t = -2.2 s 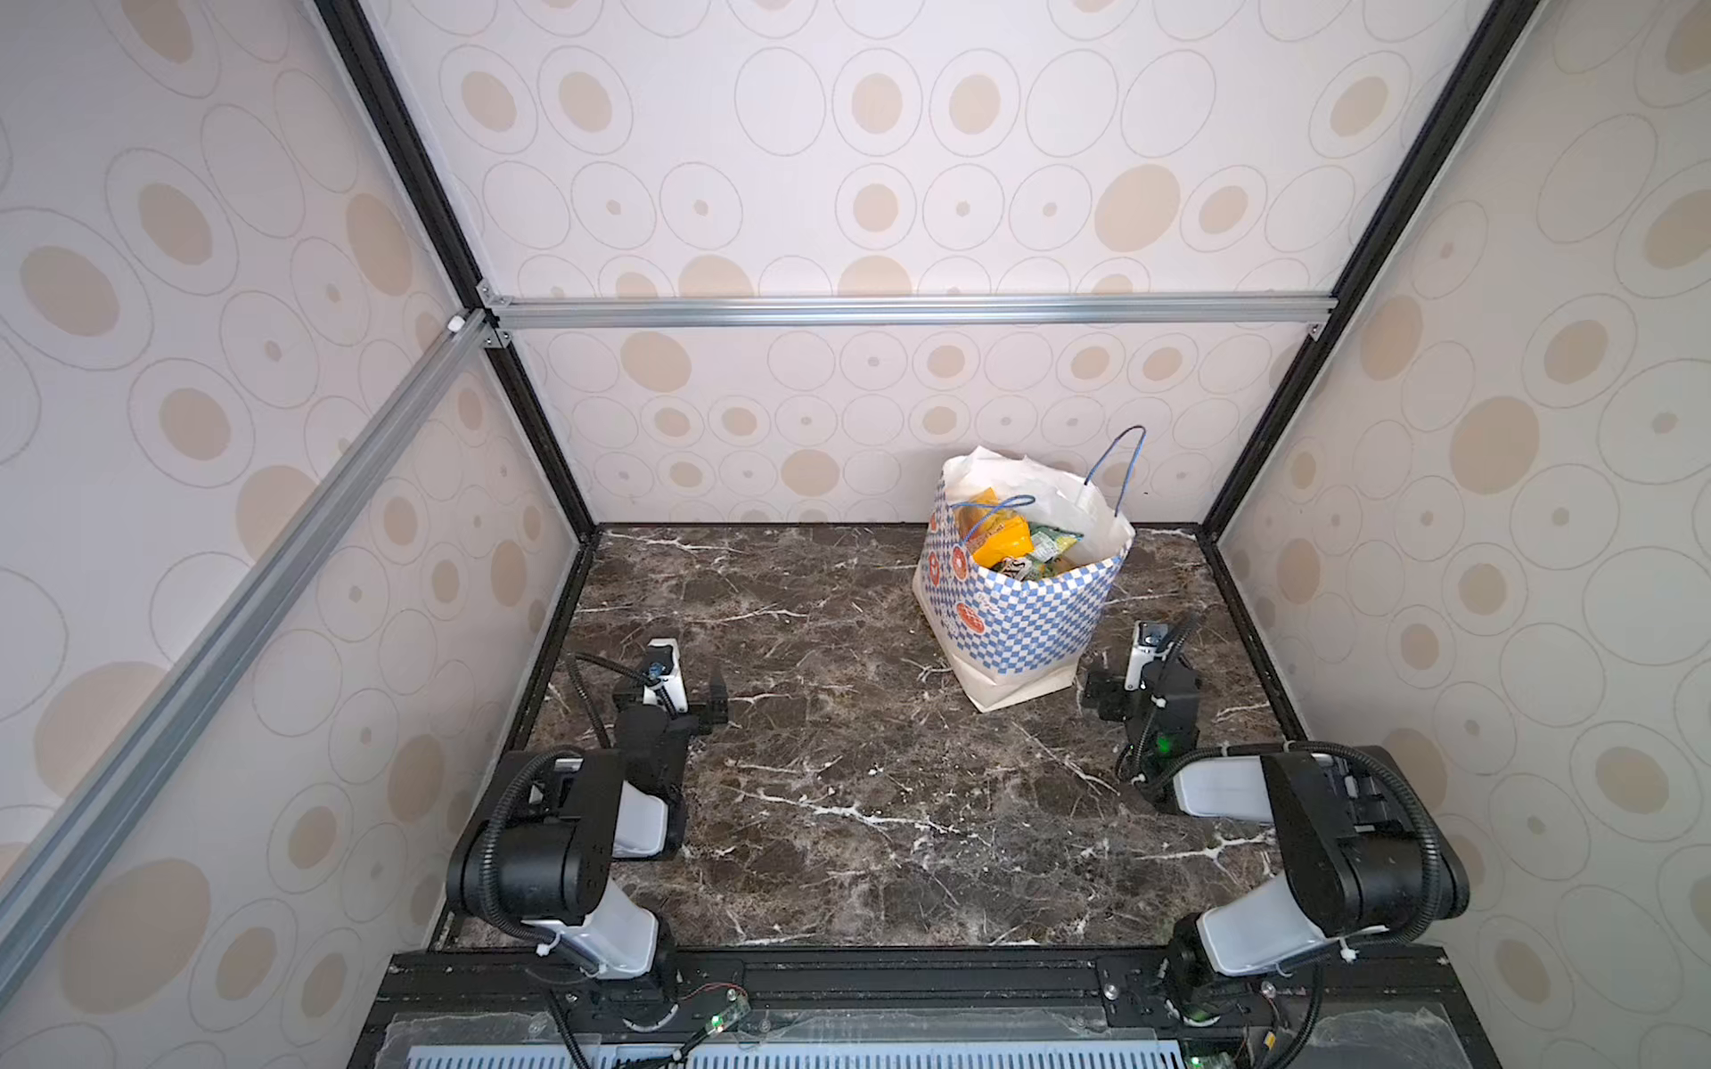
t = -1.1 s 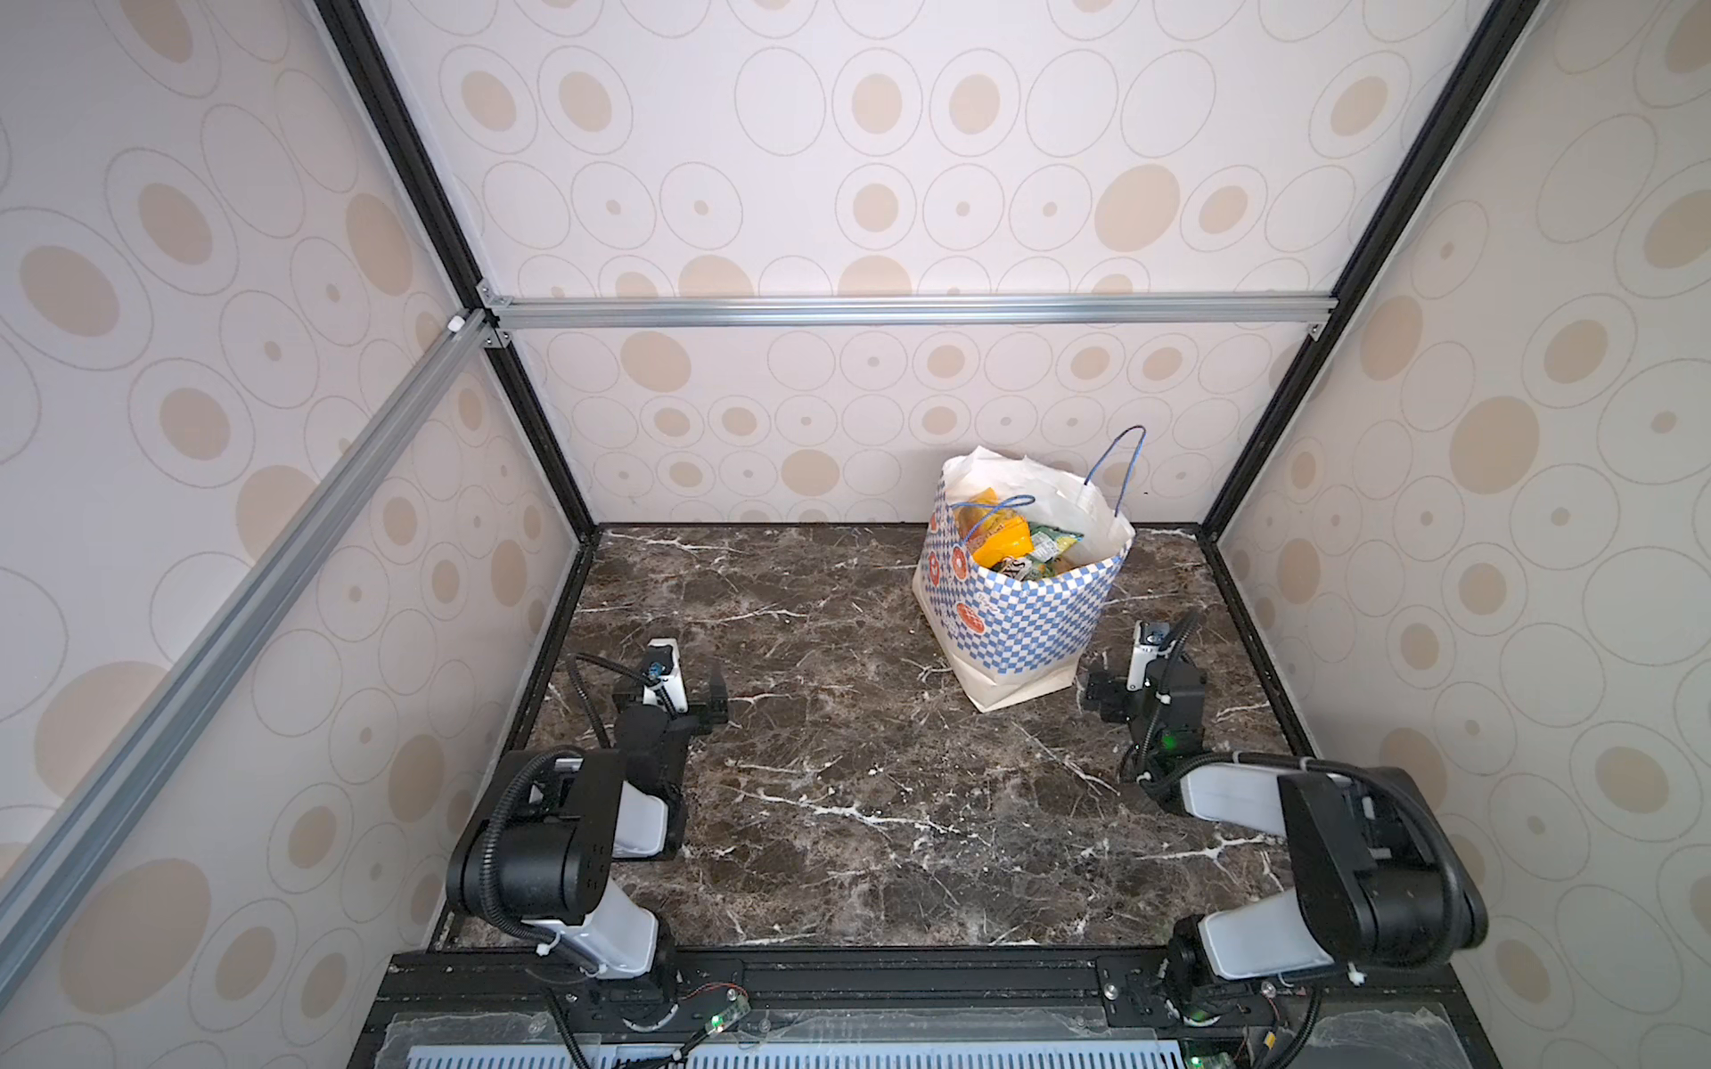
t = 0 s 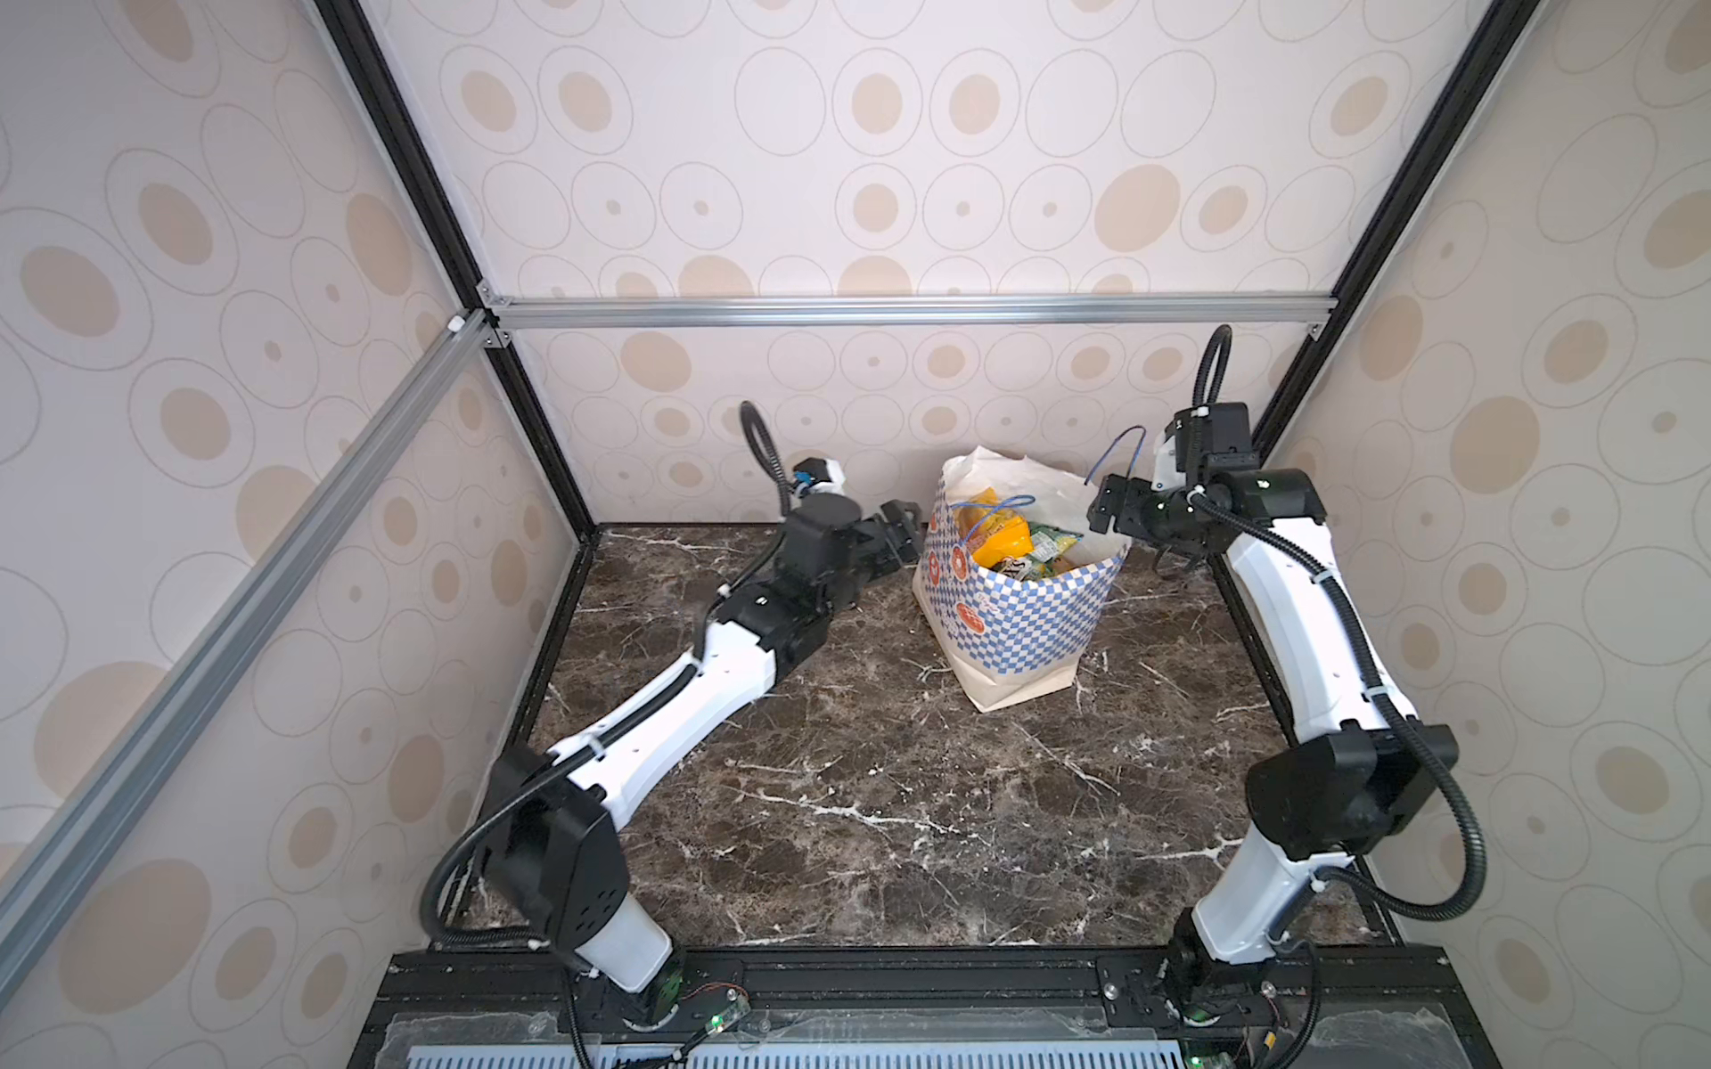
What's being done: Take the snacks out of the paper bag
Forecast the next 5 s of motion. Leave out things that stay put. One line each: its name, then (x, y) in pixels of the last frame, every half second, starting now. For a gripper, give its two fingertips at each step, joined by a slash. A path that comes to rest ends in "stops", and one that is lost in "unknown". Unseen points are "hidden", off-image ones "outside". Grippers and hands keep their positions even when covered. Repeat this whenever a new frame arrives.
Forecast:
blue checkered paper bag: (1019, 580) (1017, 582) (1008, 585) (1006, 585) (1008, 585) (994, 608) (966, 657) (949, 695) (936, 702) (919, 713) (913, 717)
yellow snack pouch: (997, 534) (995, 540) (983, 539) (980, 537) (981, 537) (967, 557) (938, 606) (919, 644) (905, 653) (885, 667) (874, 673)
green and yellow candy pouch: (1043, 553) (1035, 555) (1026, 552) (1026, 551) (1029, 551) (1017, 579) (990, 640) (963, 684) (949, 691) (930, 702) (925, 707)
orange-brown chip packet: (1032, 567) (1028, 567) (1019, 565) (1017, 564) (1019, 564) (1005, 591) (977, 651) (952, 695) (937, 700) (917, 709) (910, 711)
robot's left gripper: (870, 535)/(919, 509) (961, 535)/(1016, 512) (914, 537)/(965, 515) (895, 518)/(943, 496) (914, 539)/(946, 524) (930, 542)/(930, 542) (889, 600)/(889, 600) (856, 629)/(892, 612) (809, 589)/(864, 581) (792, 623)/(860, 615) (756, 692)/(828, 685)
robot's right gripper: (1092, 513)/(1157, 532) (1076, 511)/(1134, 526) (1075, 515)/(1113, 525) (1071, 516)/(1108, 527) (1073, 516)/(1105, 524) (1078, 526)/(1081, 527) (1052, 648)/(1055, 649) (1030, 647)/(1068, 662) (1014, 525)/(1051, 537) (940, 602)/(978, 614) (875, 619)/(919, 627)

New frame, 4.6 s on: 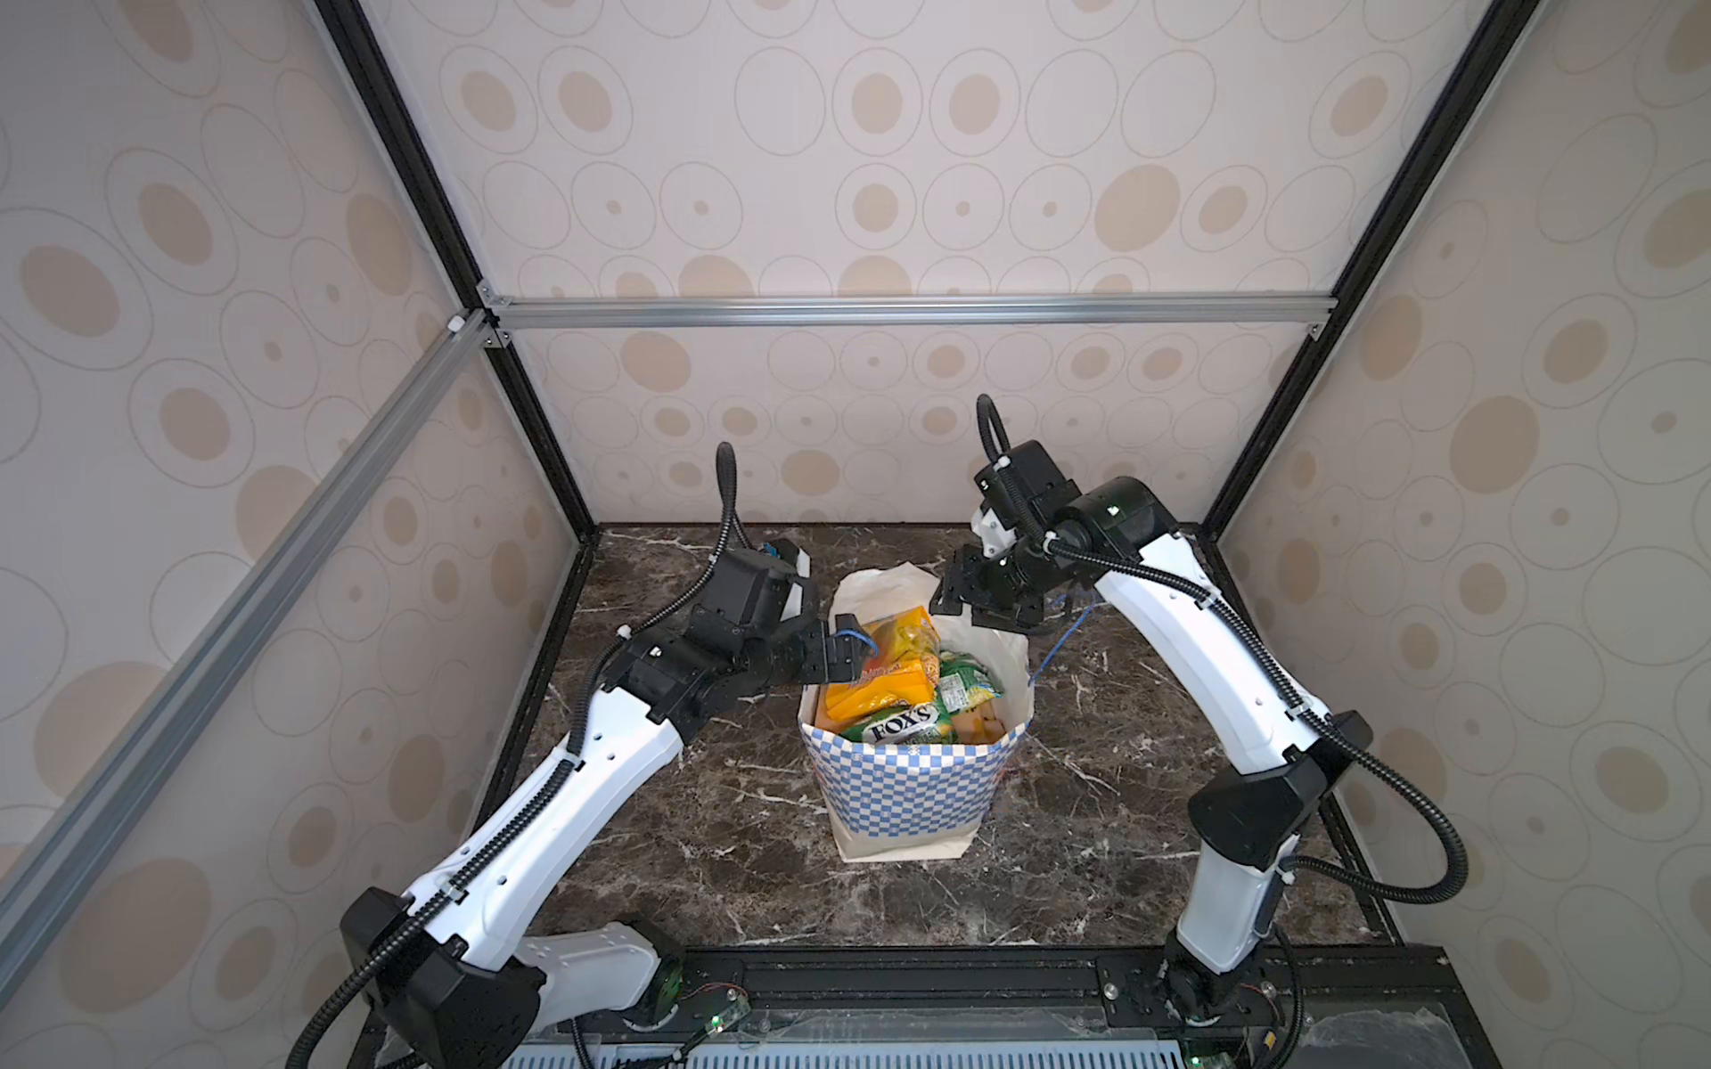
yellow snack pouch: (880, 671) (872, 674) (866, 677) (863, 679) (869, 677) (874, 676) (874, 674) (874, 673) (872, 676) (881, 657) (900, 589)
robot's left gripper: (800, 651)/(867, 643) (732, 693)/(807, 689) (717, 689)/(795, 692) (713, 685)/(791, 686) (726, 672)/(802, 676) (733, 662)/(807, 677) (732, 638)/(805, 670) (725, 536)/(804, 546) (769, 560)/(841, 572) (784, 568)/(851, 598) (825, 565)/(879, 616)
robot's right gripper: (932, 609)/(971, 621) (861, 622)/(906, 628) (808, 722)/(833, 692) (792, 686)/(796, 681) (803, 651)/(803, 651) (791, 615)/(791, 615) (795, 569)/(809, 559) (916, 606)/(973, 609) (891, 660)/(928, 665) (905, 638)/(905, 638) (914, 576)/(914, 576)

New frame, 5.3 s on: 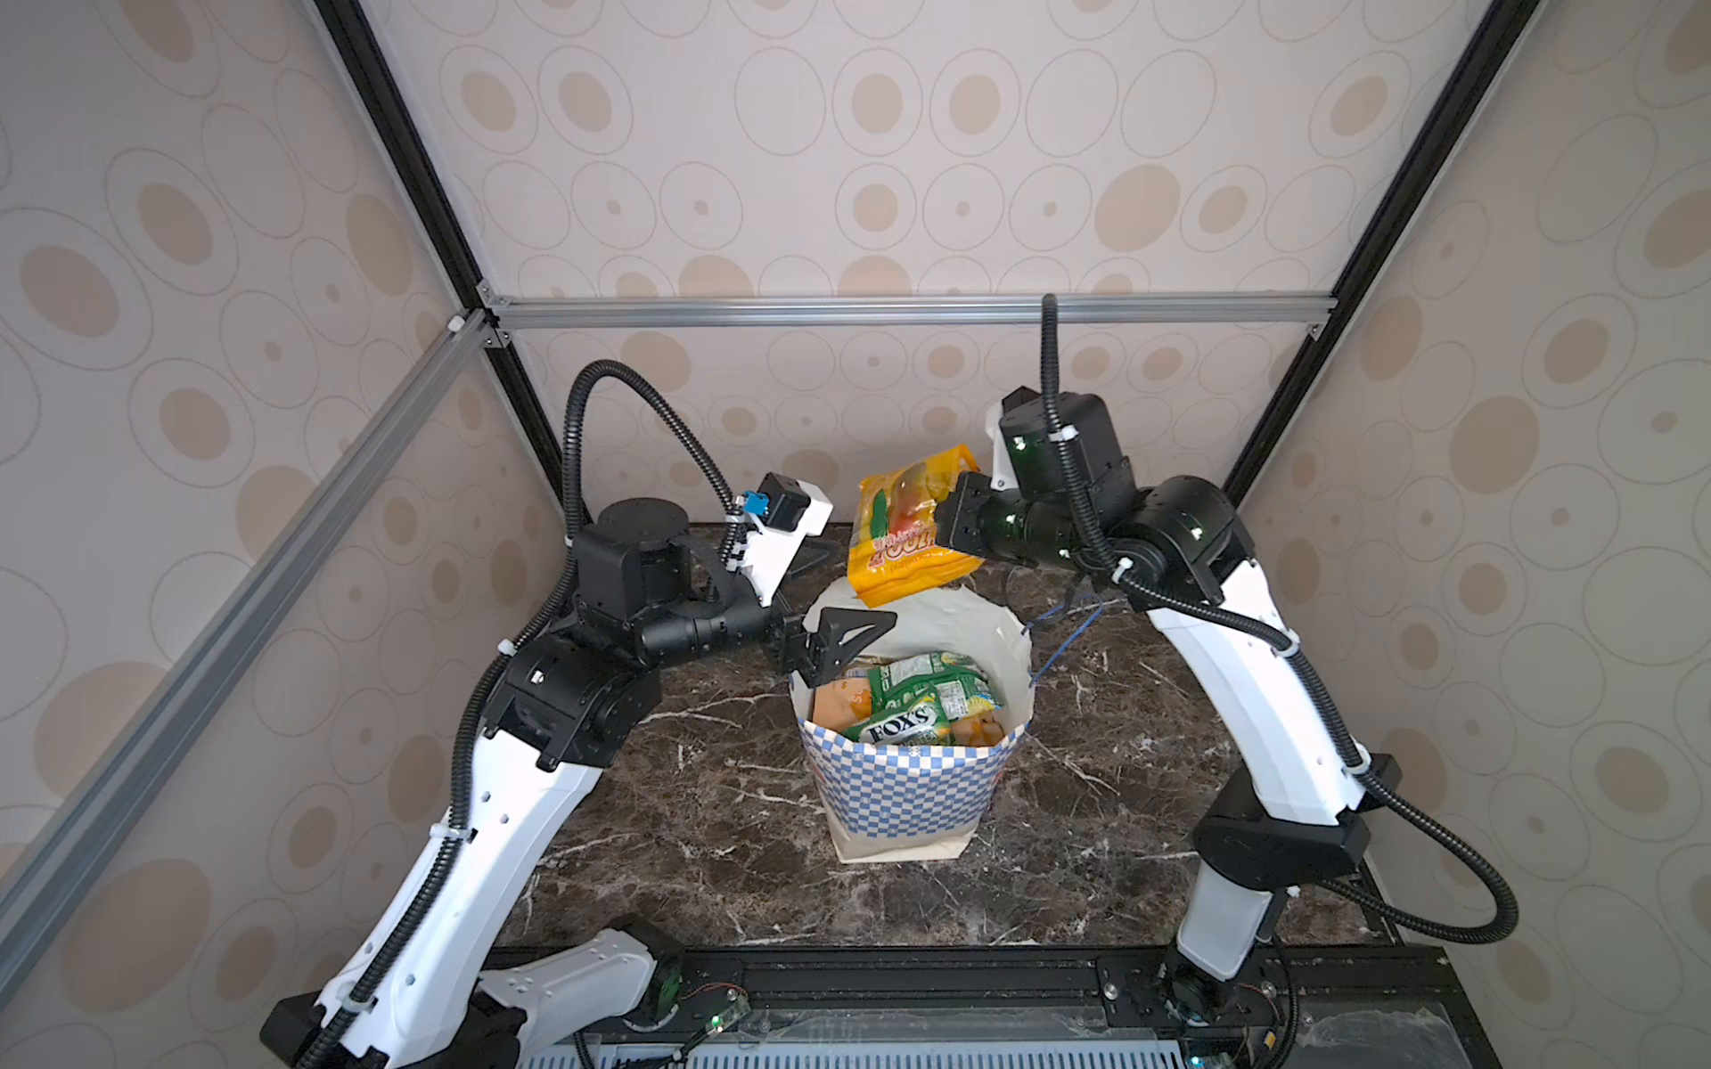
yellow snack pouch: (914, 526) (985, 593) (1055, 659) (1096, 713) (1081, 744) stops
robot's left gripper: (847, 559)/(893, 621) (885, 585)/(923, 662) (884, 595)/(921, 672) (896, 611)/(930, 693) (887, 603)/(925, 684) (861, 570)/(909, 652) (828, 531)/(892, 609) (805, 527)/(875, 599) (805, 528)/(876, 598) (805, 535)/(876, 603) (799, 542)/(870, 608)
robot's right gripper: (941, 512)/(941, 512) (1144, 455)/(1144, 455) (1196, 621)/(1196, 621) (1123, 709)/(1123, 709) (1102, 752)/(1118, 774) (1136, 667)/(1185, 718) (1107, 502)/(1149, 542) (929, 562)/(982, 577) (885, 692)/(940, 687) (872, 721)/(924, 717) (877, 718)/(903, 717)

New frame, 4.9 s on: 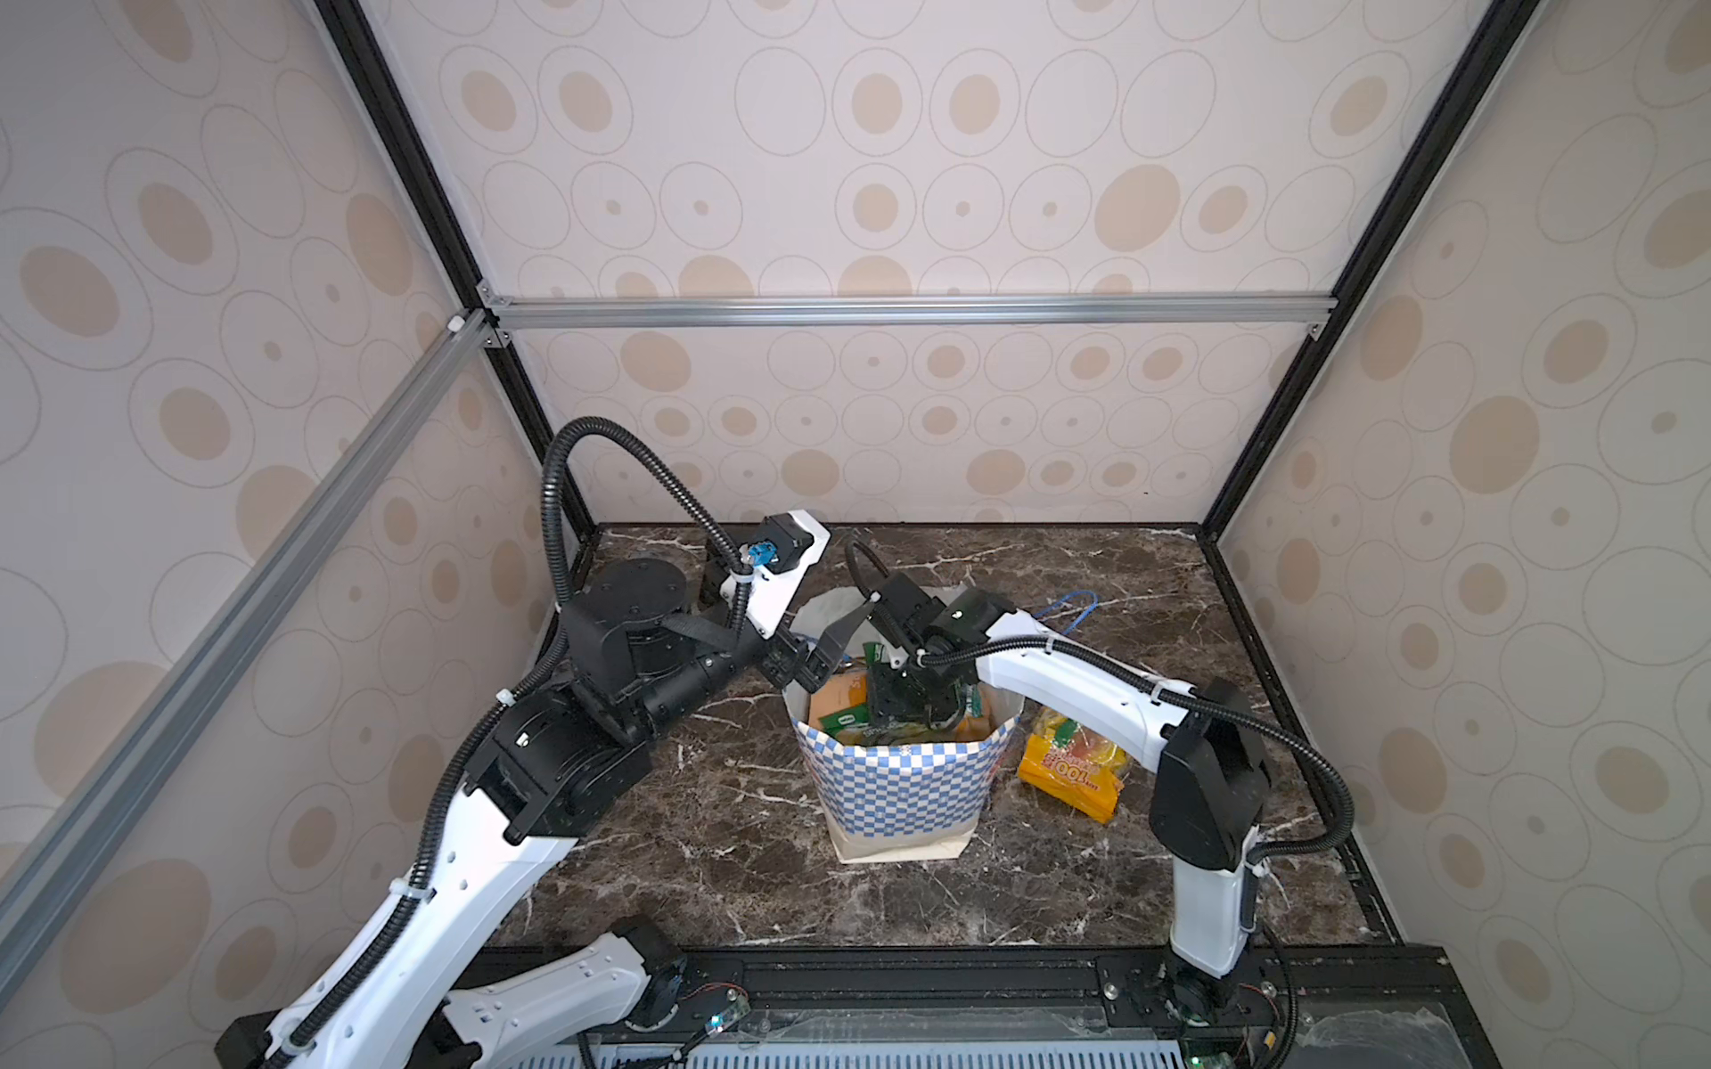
green and yellow candy pouch: (901, 708) (906, 714) (909, 703) (912, 653) (914, 604) (1065, 549) (1120, 592) (1112, 700) (1041, 640) hidden hidden
robot's left gripper: (801, 540)/(871, 607) (796, 543)/(867, 609) (796, 542)/(868, 608) (798, 540)/(870, 605) (805, 538)/(875, 606) (884, 572)/(930, 652) (920, 608)/(955, 689) (959, 617)/(989, 699) (938, 601)/(977, 682) (926, 593)/(972, 669) (929, 588)/(976, 663)
robot's right gripper: (872, 718)/(906, 717) (896, 713)/(896, 713) (900, 677)/(900, 677) (903, 639)/(903, 639) (915, 551)/(915, 551) (1041, 457)/(1041, 457) (1246, 593)/(1246, 593) (1141, 672)/(1141, 672) (1059, 608)/(1059, 608) (1014, 625)/(1021, 642) (1056, 556)/(1080, 590)

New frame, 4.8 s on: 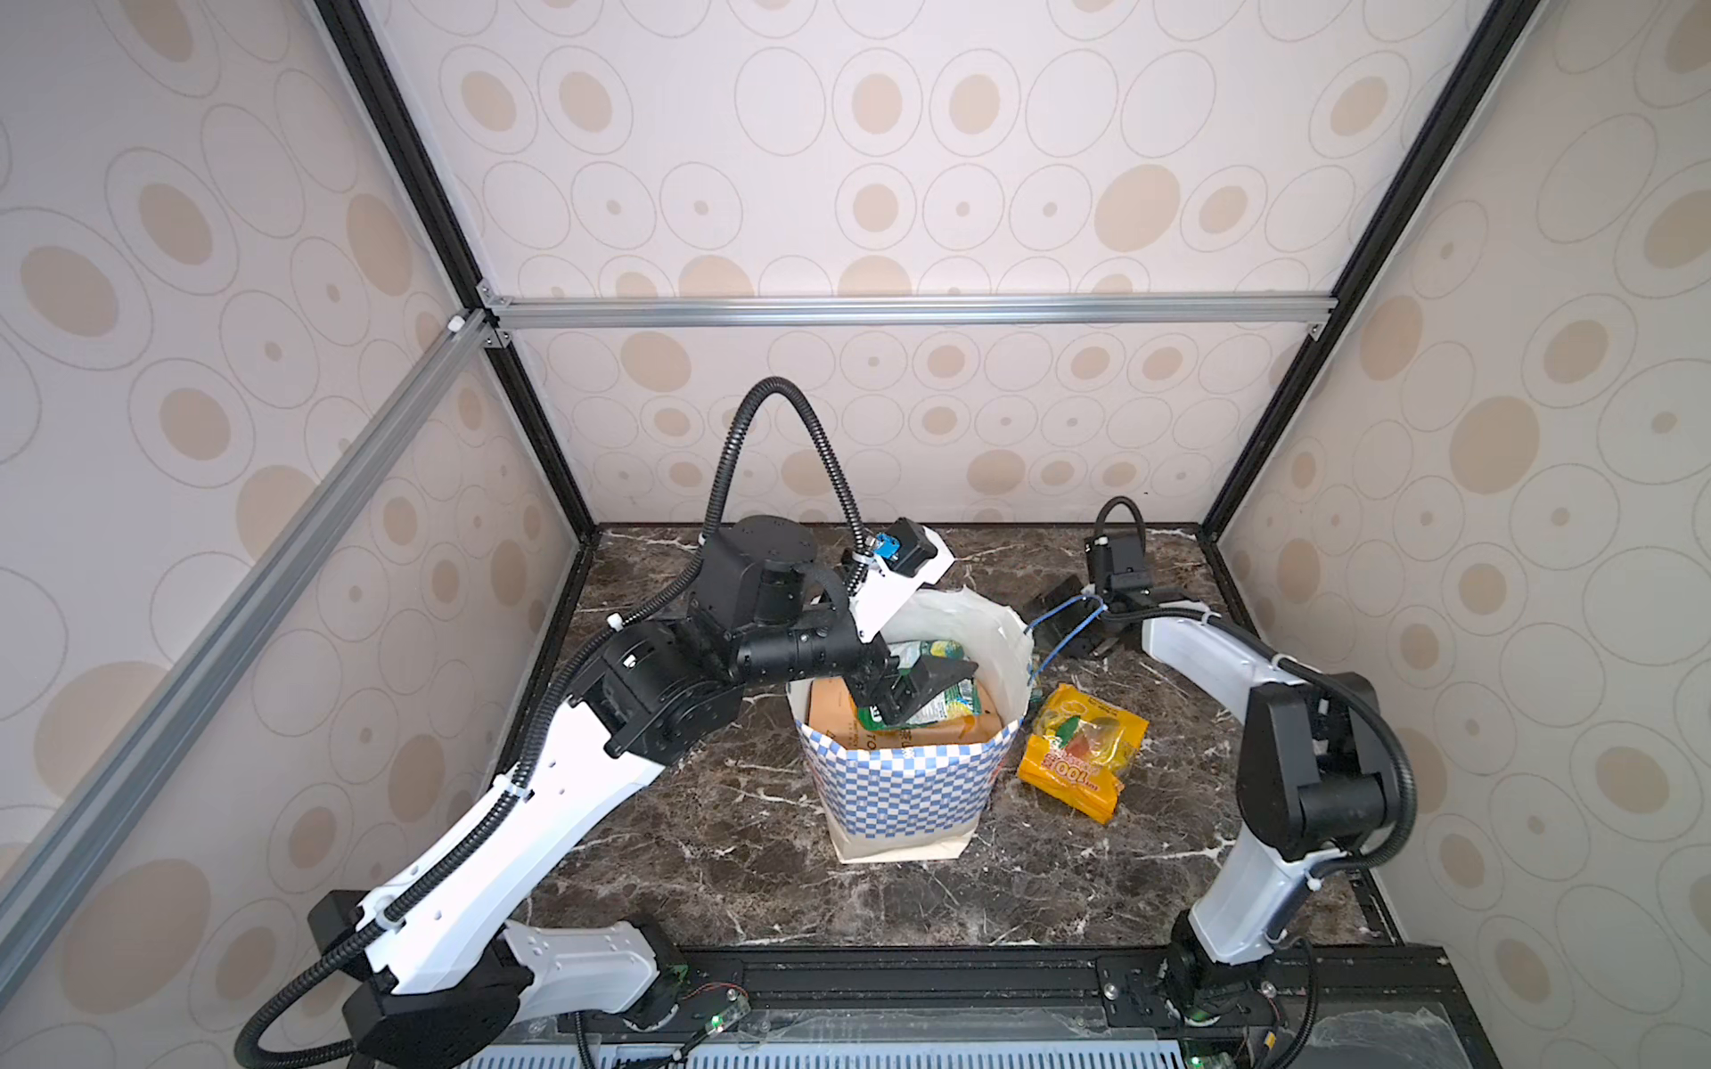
green and white candy pouch: (917, 687) (917, 687) (917, 687) (917, 687) (917, 687) (915, 685) (921, 670) (925, 644) (935, 556) (1012, 514) (1100, 537)
robot's left gripper: (927, 593)/(973, 669) (921, 572)/(971, 648) (827, 555)/(890, 638) (786, 578)/(855, 654) (787, 575)/(857, 650) (790, 575)/(859, 648) (790, 574)/(861, 647) (797, 575)/(866, 649) (807, 571)/(875, 645) (871, 563)/(933, 639) (939, 604)/(983, 680)
robot's right gripper: (1027, 605)/(1044, 632) (1080, 497)/(1112, 533) (944, 575)/(1000, 582) (926, 650)/(980, 632) (916, 677)/(960, 652) (927, 674)/(938, 668) (938, 652)/(938, 652) (941, 618)/(941, 618) (952, 548)/(952, 548) (1057, 445)/(1057, 445) (1133, 532)/(1133, 532)

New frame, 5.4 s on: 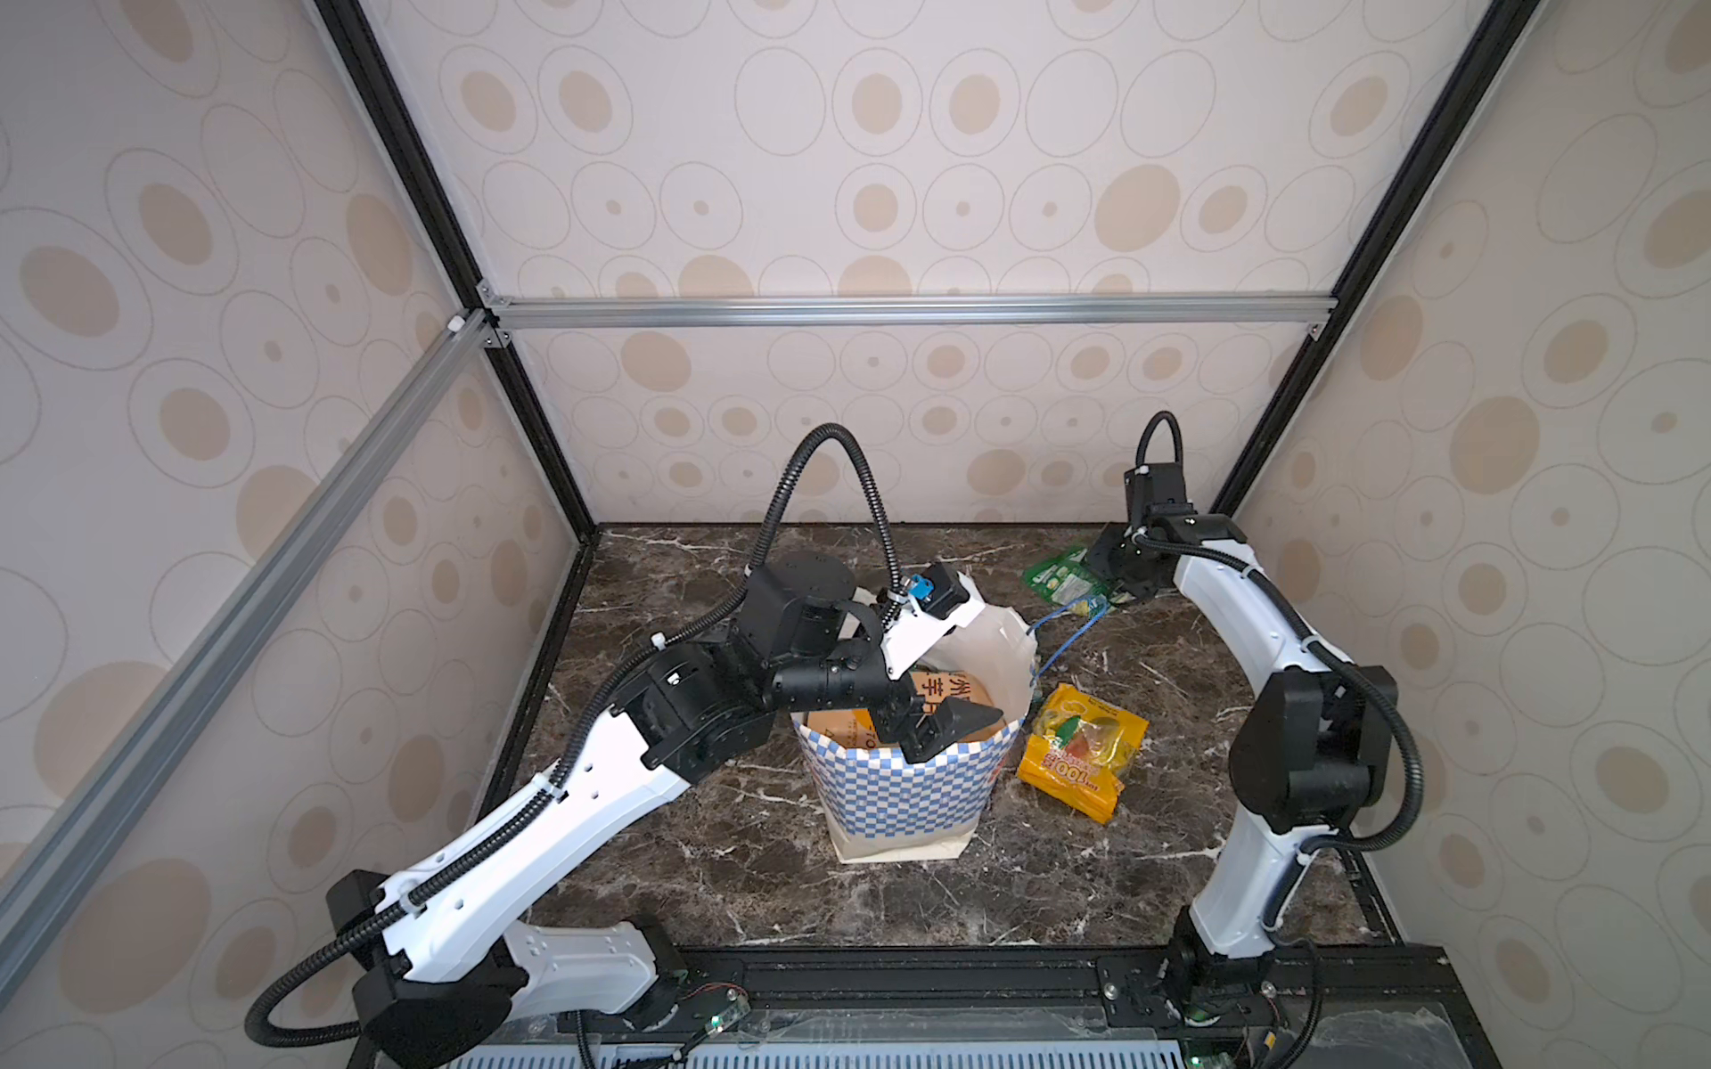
green and white candy pouch: (1075, 580) (1061, 624) stops
robot's left gripper: (959, 638)/(998, 716) (940, 611)/(989, 686) (947, 581)/(1008, 633) (931, 612)/(990, 644) (897, 706)/(952, 721) (903, 718)/(960, 731) (922, 715)/(951, 720) (934, 713)/(934, 713) (951, 665)/(951, 665) (924, 664)/(974, 670) (899, 712)/(966, 723)
robot's right gripper: (1102, 571)/(1102, 571) (1076, 613)/(1082, 617) (1103, 512)/(1133, 538) (1129, 471)/(1165, 505) (1119, 564)/(1160, 603) (1105, 619)/(1151, 645) (1096, 632)/(1143, 653) (1051, 646)/(1104, 658) stops

